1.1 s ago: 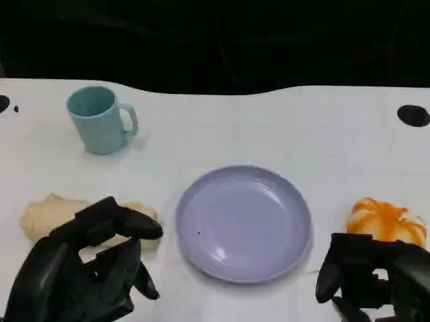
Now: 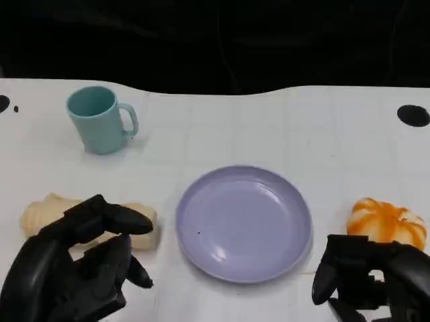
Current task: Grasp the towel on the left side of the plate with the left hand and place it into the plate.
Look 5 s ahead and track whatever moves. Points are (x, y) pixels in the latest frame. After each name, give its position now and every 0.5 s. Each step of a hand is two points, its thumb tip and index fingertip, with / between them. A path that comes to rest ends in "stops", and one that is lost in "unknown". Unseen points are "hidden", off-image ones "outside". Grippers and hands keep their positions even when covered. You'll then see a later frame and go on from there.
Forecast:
rolled beige towel: (89, 224) (89, 224) (89, 224) (89, 224) (89, 229) (99, 217) (137, 222) (183, 231) (228, 241) (239, 232) (242, 217)
left robot hand: (150, 284)/(151, 227) (137, 254)/(140, 177) (125, 240)/(129, 159) (116, 251)/(118, 189) (109, 251)/(120, 206) (117, 239)/(126, 197) (152, 240)/(164, 190) (193, 244)/(209, 185) (234, 248)/(254, 180) (227, 241)/(245, 165) (209, 231)/(224, 146)
right robot hand: (330, 301)/(317, 302) (327, 301)/(314, 303) (325, 302)/(312, 305) (325, 304)/(312, 307) (325, 306)/(312, 308) (325, 306)/(313, 309) (324, 307)/(312, 310) (324, 308)/(311, 310) stops

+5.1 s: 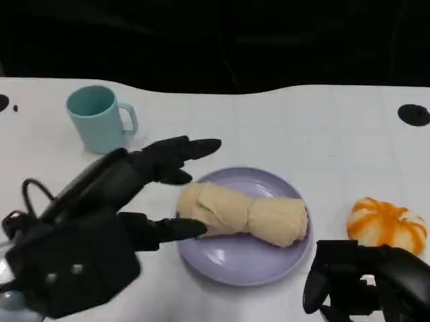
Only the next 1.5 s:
left robot hand: (205, 229)/(220, 143) (193, 255)/(202, 177) (182, 281)/(185, 212) (170, 307)/(168, 246)
right robot hand: (321, 307)/(308, 311) (326, 309)/(314, 312) (330, 310)/(319, 314) (335, 312)/(324, 315)

